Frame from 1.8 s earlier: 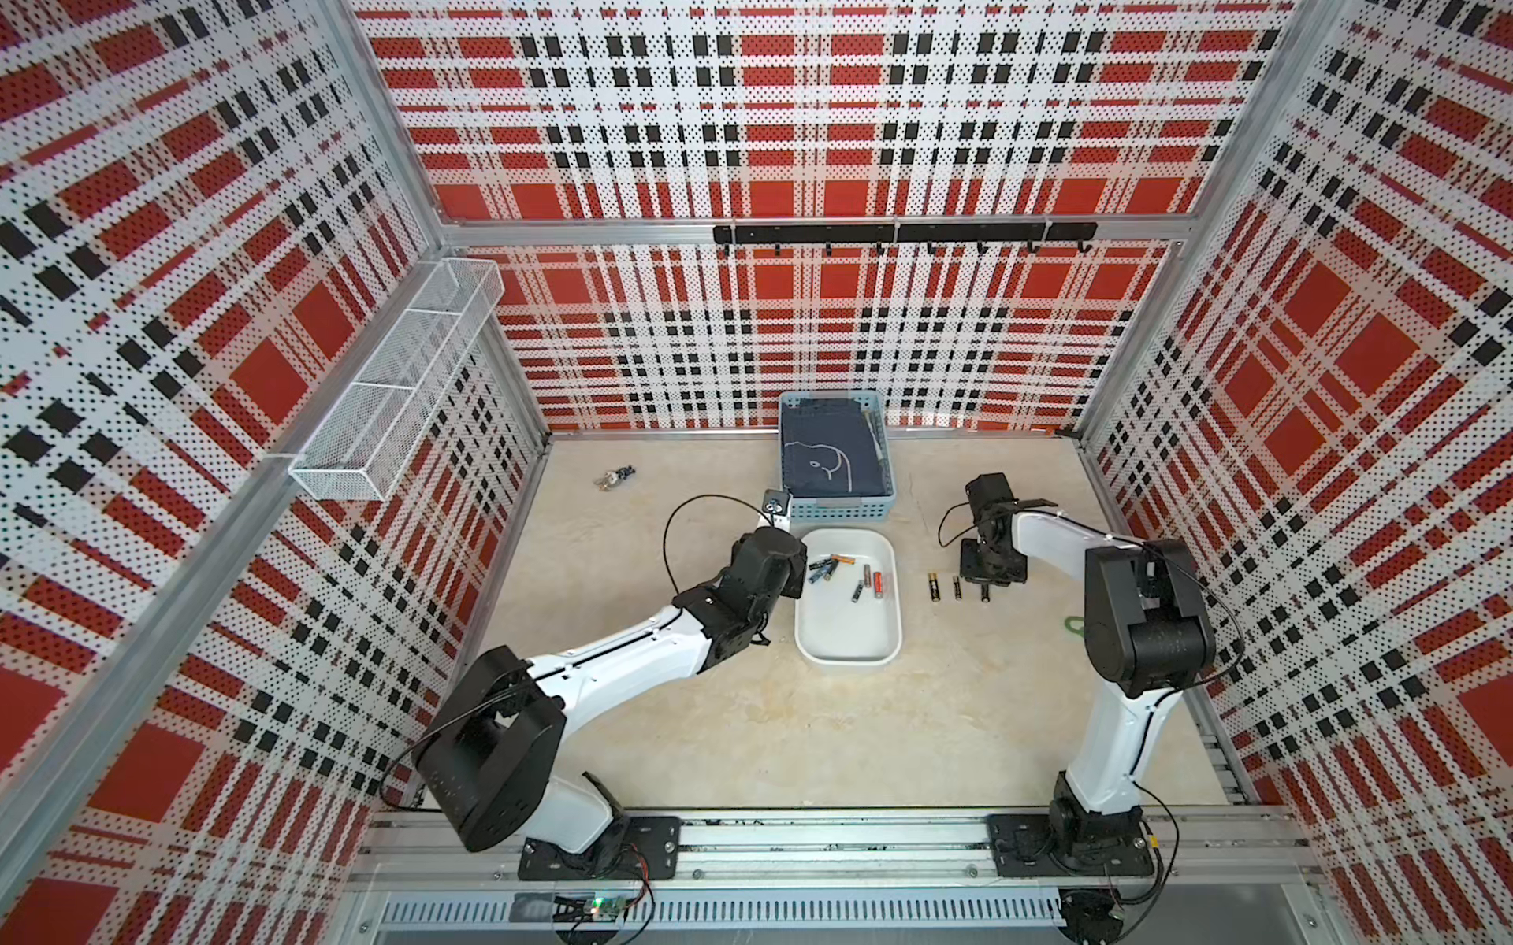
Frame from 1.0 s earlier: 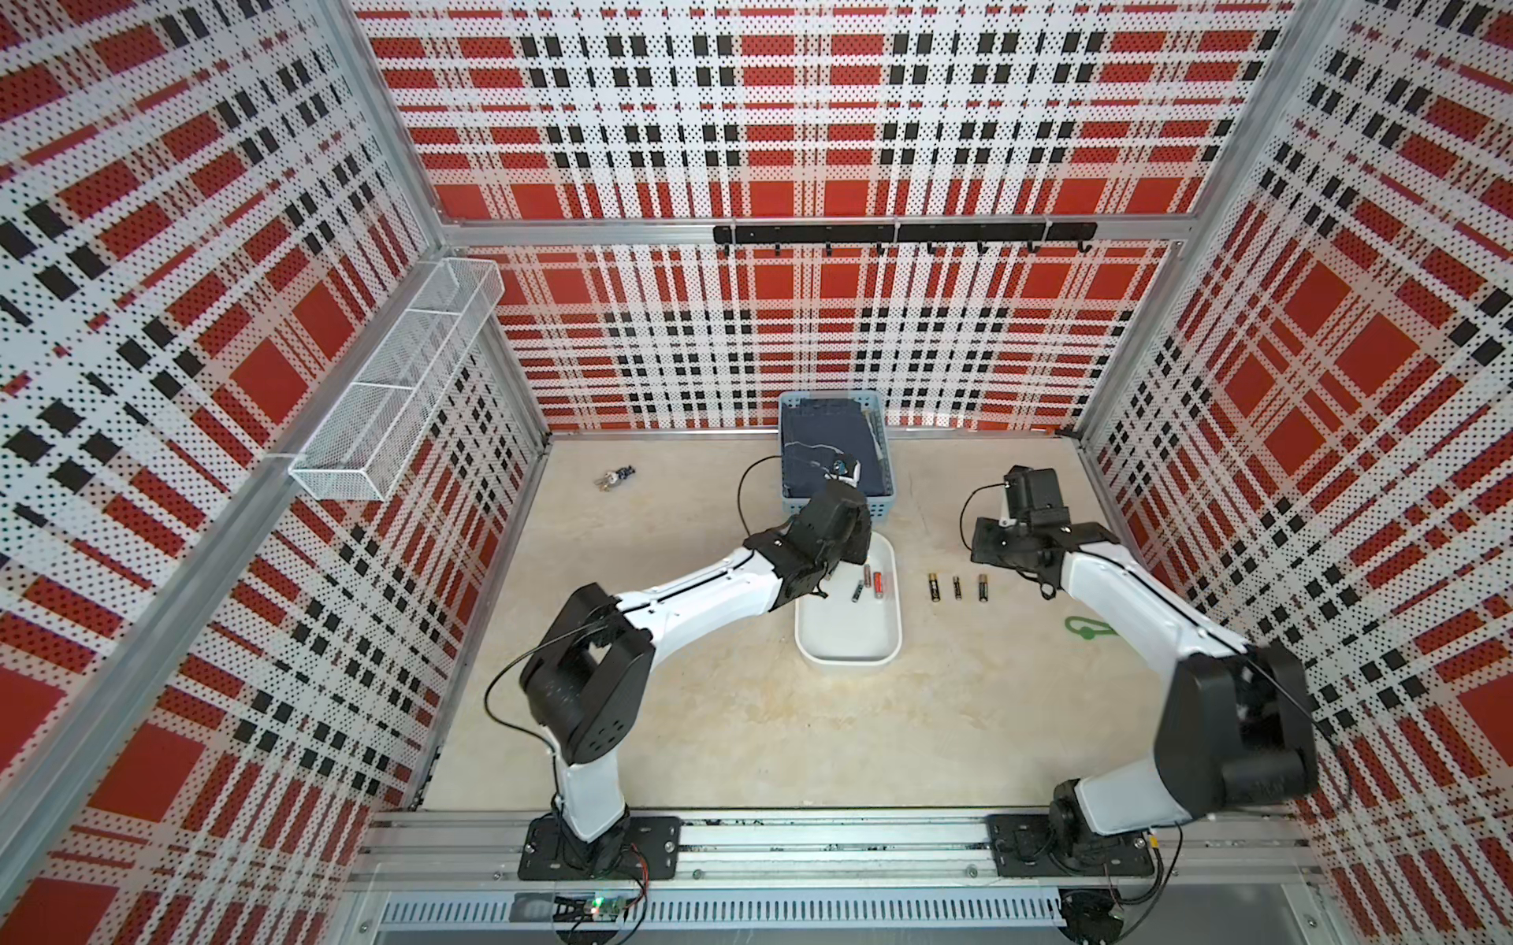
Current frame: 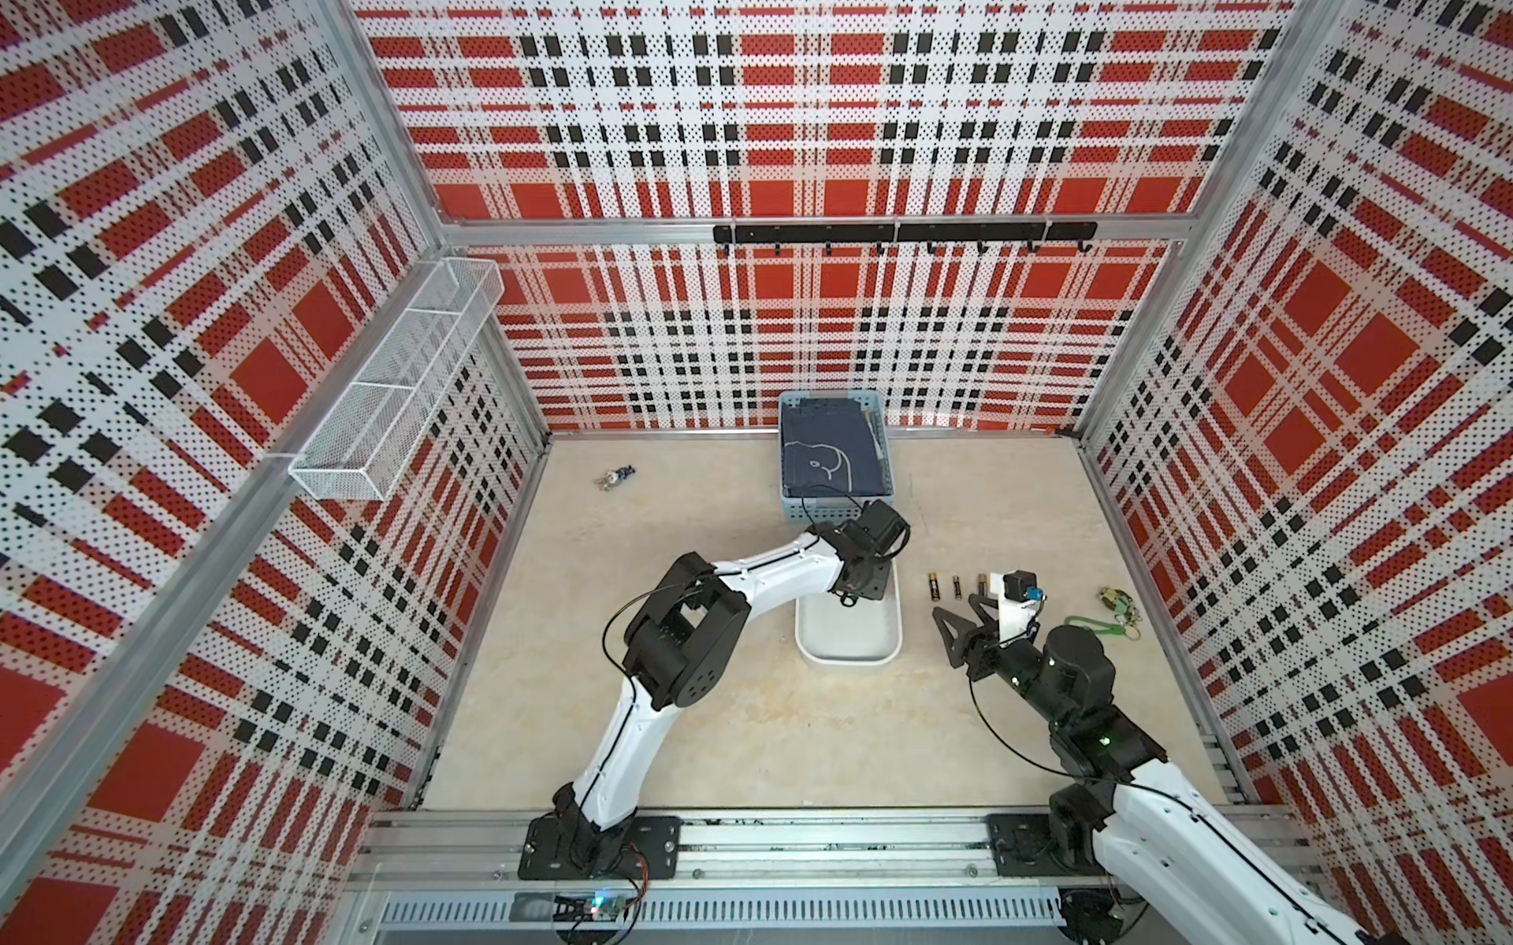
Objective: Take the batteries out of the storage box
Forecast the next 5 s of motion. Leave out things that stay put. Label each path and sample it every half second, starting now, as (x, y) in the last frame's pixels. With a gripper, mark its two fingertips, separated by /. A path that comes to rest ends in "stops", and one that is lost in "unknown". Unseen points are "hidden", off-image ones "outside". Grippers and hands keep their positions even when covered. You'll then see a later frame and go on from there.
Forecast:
robot's left gripper: (854, 577)/(872, 582) (854, 588)/(867, 592) (853, 587)/(857, 588) (758, 538)/(762, 538) (701, 579)/(705, 579) (692, 572)/(704, 572) (691, 554)/(719, 554) (688, 567)/(718, 563) (697, 564)/(727, 560) (717, 541)/(748, 538) (734, 539)/(763, 536)
robot's right gripper: (934, 612)/(968, 600) (944, 612)/(981, 602) (945, 611)/(982, 602) (885, 565)/(920, 555) (830, 568)/(865, 558) (823, 572)/(854, 572) (822, 567)/(847, 568) (831, 567)/(848, 567) (846, 576)/(853, 576) (892, 559)/(899, 560) (944, 640)/(952, 640)

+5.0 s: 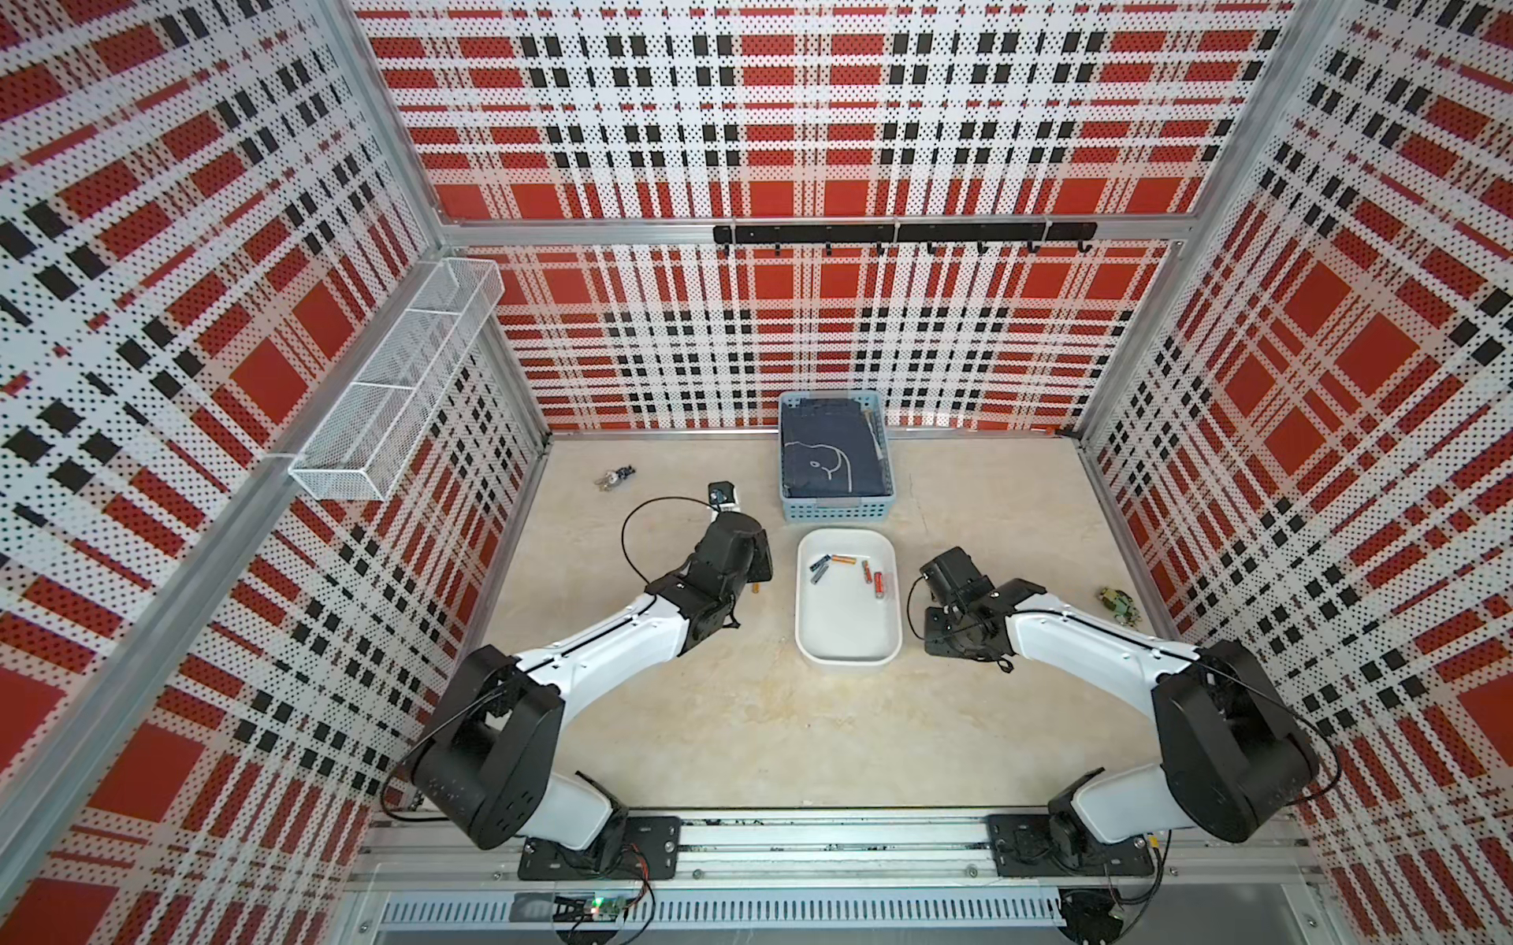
robot's left gripper: (735, 539)/(764, 537) (734, 540)/(764, 537) (743, 540)/(775, 539) (848, 536)/(870, 541) (840, 563)/(862, 570) (817, 565)/(840, 572) (823, 571)/(833, 575) (825, 573)/(839, 577) (828, 580)/(832, 581) (827, 565)/(831, 566) (736, 604)/(742, 603)
robot's right gripper: (943, 639)/(951, 639) (937, 632)/(944, 633) (935, 628)/(956, 631) (964, 591)/(1000, 597) (953, 627)/(988, 626) stops

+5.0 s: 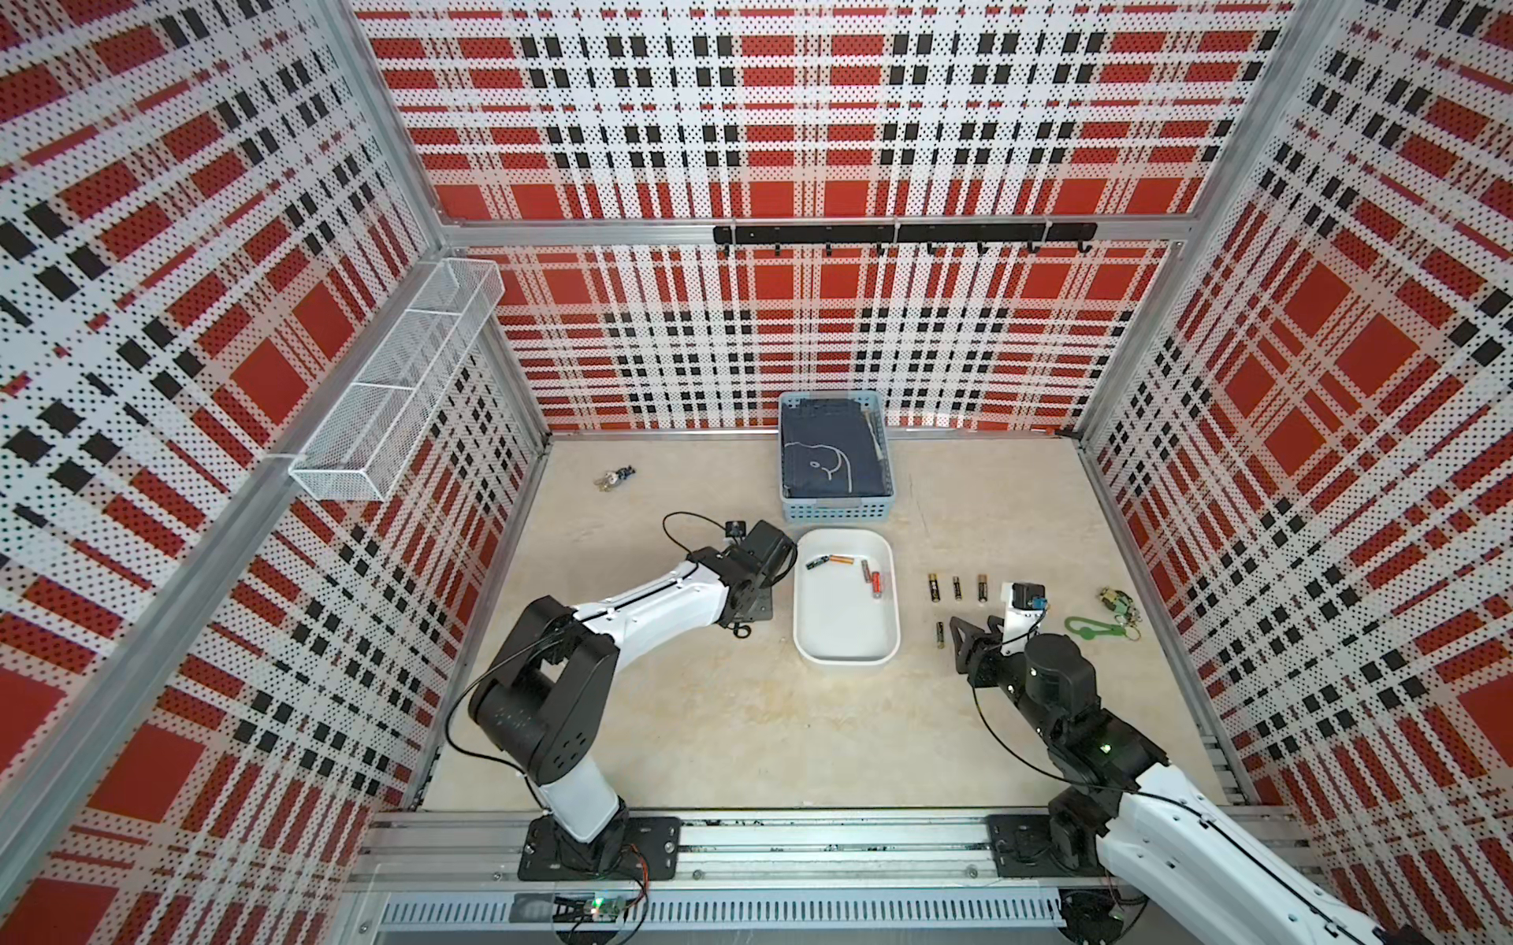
robot's left gripper: (736, 603)/(742, 603) (746, 624)/(751, 623) (750, 617)/(766, 617) (732, 558)/(759, 553) (660, 604)/(708, 593) (670, 611)/(722, 604) (665, 614)/(716, 607) (666, 619)/(718, 612) (666, 620)/(718, 613) (666, 620)/(718, 613) (680, 570)/(727, 559)
robot's right gripper: (953, 620)/(990, 620) (952, 622)/(988, 621) (946, 615)/(982, 615) (852, 539)/(885, 535) (839, 554)/(867, 549) (846, 565)/(872, 561) (847, 564)/(862, 563) (841, 565)/(853, 564) (845, 578)/(859, 576) (849, 578)/(856, 577) (921, 550)/(929, 551)

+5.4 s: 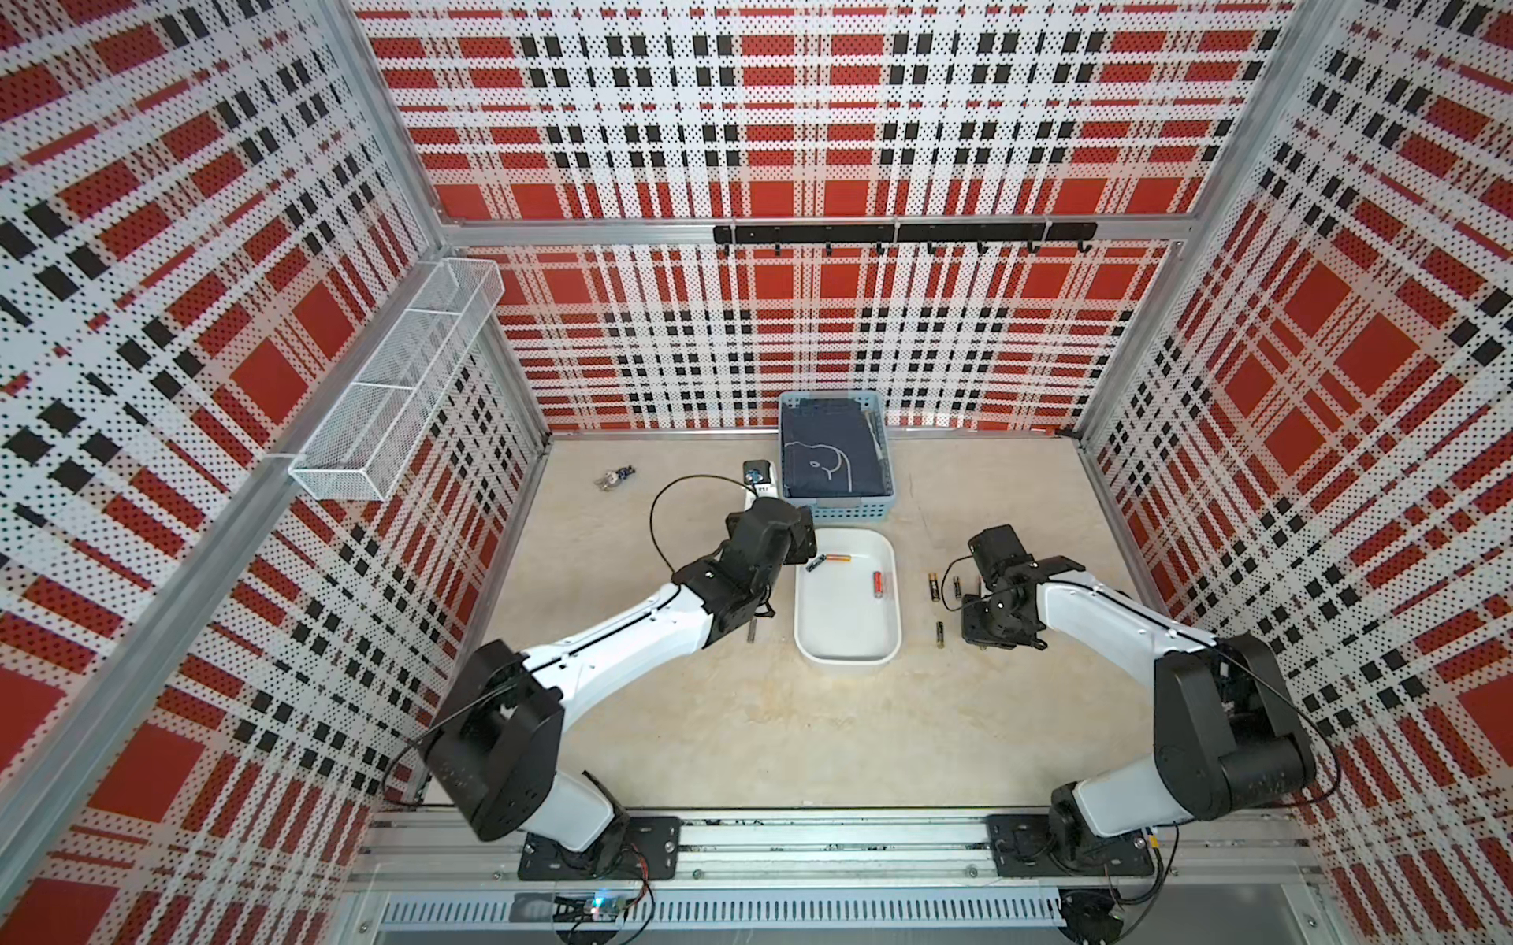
robot's left gripper: (760, 514)/(806, 512) (784, 506)/(827, 506) (810, 518)/(839, 522) (833, 538)/(856, 547) (815, 554)/(838, 565) (816, 556)/(835, 565) (824, 568)/(838, 573) (821, 568)/(837, 574) (831, 571)/(837, 574) (834, 571)/(838, 572) (787, 540)/(791, 541)
robot's right gripper: (979, 635)/(987, 636) (960, 628)/(967, 629) (958, 611)/(981, 615) (978, 607)/(1005, 612) (982, 617)/(1008, 619) stops

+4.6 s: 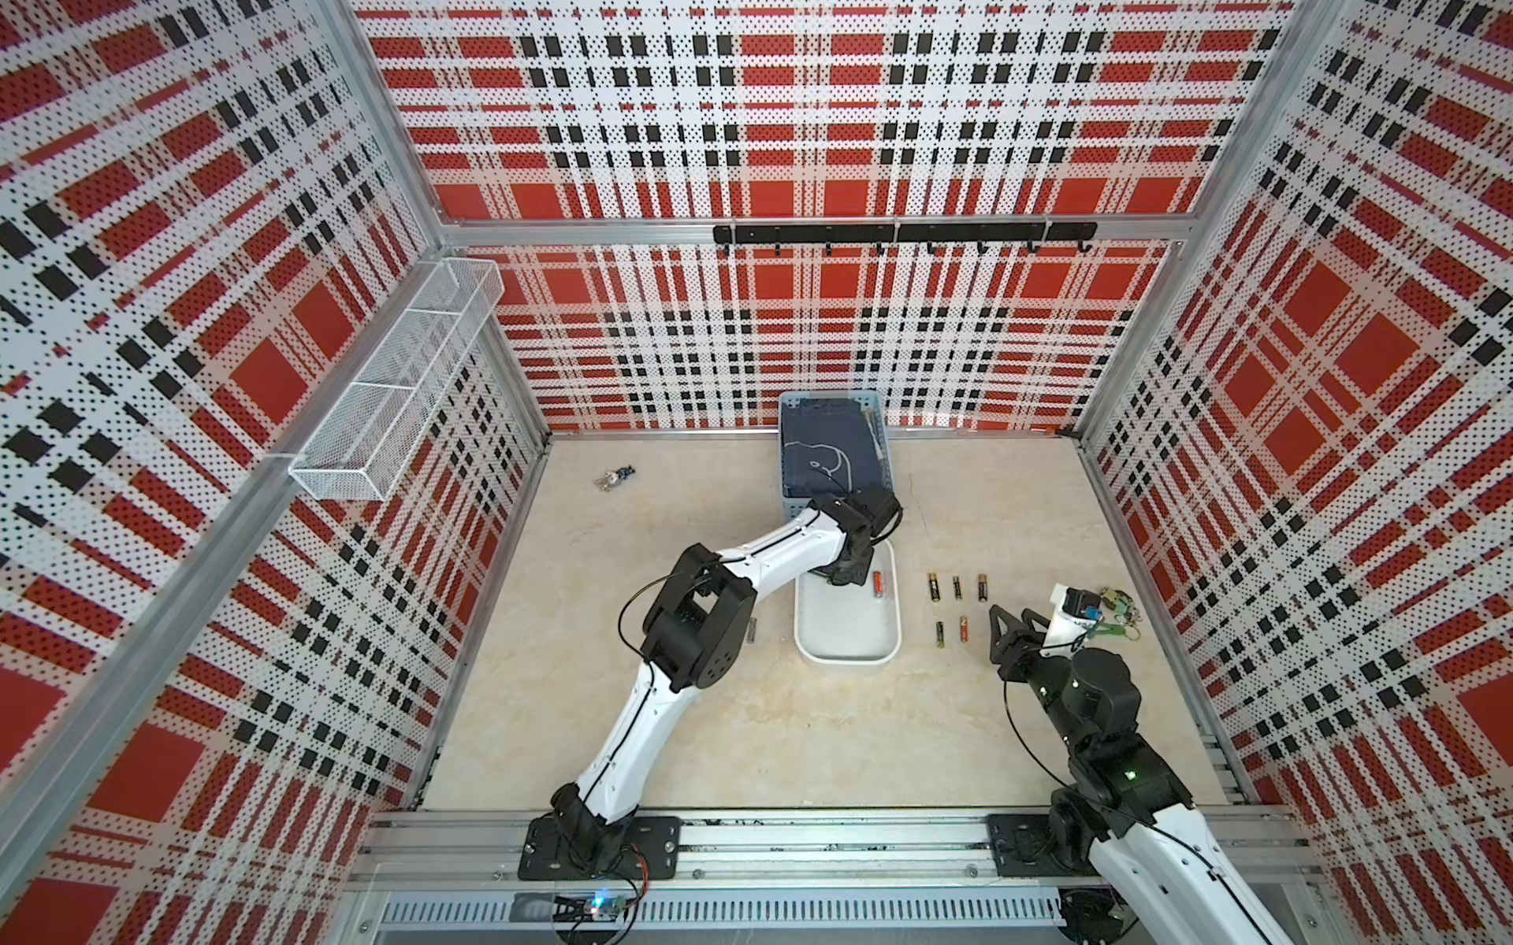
robot's left gripper: (833, 568)/(837, 570) (752, 552)/(756, 552) (715, 625)/(718, 624) (720, 624)/(733, 623) (714, 621)/(732, 620) (710, 607)/(728, 607) (712, 600)/(730, 600) (718, 593)/(735, 593) (722, 556)/(742, 555) (708, 554)/(728, 551) (710, 555)/(730, 553)
robot's right gripper: (992, 610)/(1023, 614) (984, 612)/(1015, 616) (925, 570)/(956, 566) (868, 562)/(897, 559) (856, 581)/(886, 577) (861, 587)/(892, 582) (839, 587)/(865, 588) (839, 585)/(868, 585) (854, 568)/(878, 557) (855, 575)/(874, 561) (862, 575)/(869, 570)

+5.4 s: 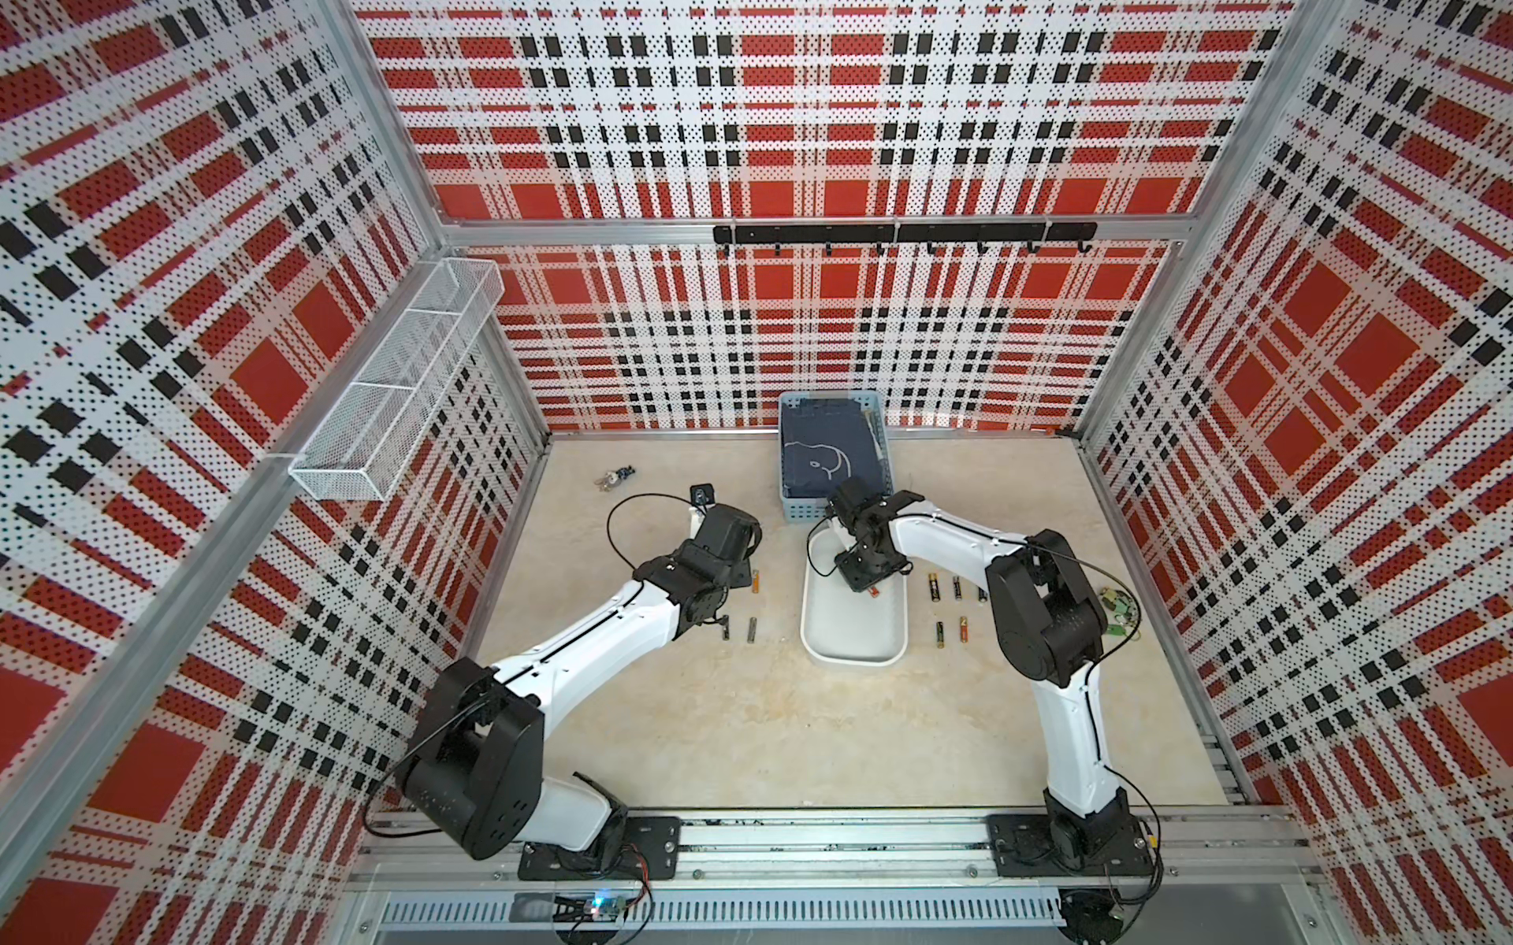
red battery: (872, 586) (868, 586) (927, 541) (1002, 633) (995, 632) stops
orange battery: hidden hidden (849, 558) (849, 558) hidden hidden hidden hidden hidden hidden (825, 581)
robot's left gripper: (710, 555)/(730, 553) (713, 557)/(733, 554) (739, 535)/(760, 533) (778, 541)/(798, 544) (796, 547)/(823, 558) (864, 547)/(881, 566) (860, 544)/(874, 568) (850, 553)/(860, 573) (853, 557)/(856, 562) (851, 561)/(854, 565) (852, 544)/(853, 545)
robot's right gripper: (858, 579)/(865, 575) (858, 576)/(866, 574) (920, 525)/(930, 525) (999, 622)/(1009, 623) (986, 625)/(996, 625) (970, 603)/(999, 604) (979, 576)/(1016, 579) (983, 567)/(1019, 570) stops

